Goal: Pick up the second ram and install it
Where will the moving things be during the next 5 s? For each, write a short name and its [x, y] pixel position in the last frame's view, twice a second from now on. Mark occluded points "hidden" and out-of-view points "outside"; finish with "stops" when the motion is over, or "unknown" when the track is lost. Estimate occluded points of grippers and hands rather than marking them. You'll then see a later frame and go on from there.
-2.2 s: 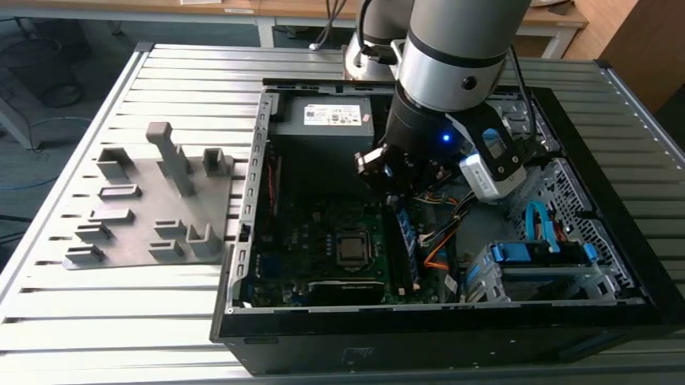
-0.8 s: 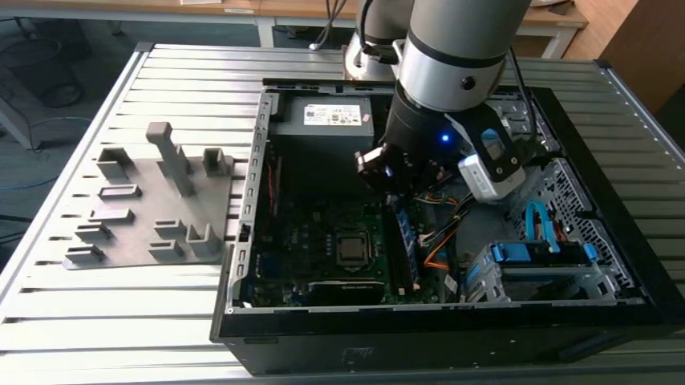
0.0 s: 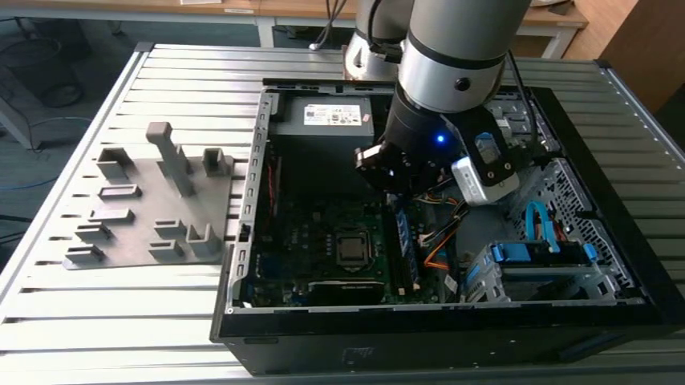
blue RAM stick: [398, 204] [398, 204] [399, 206] [400, 210] [400, 211] [400, 213] [400, 214] stops

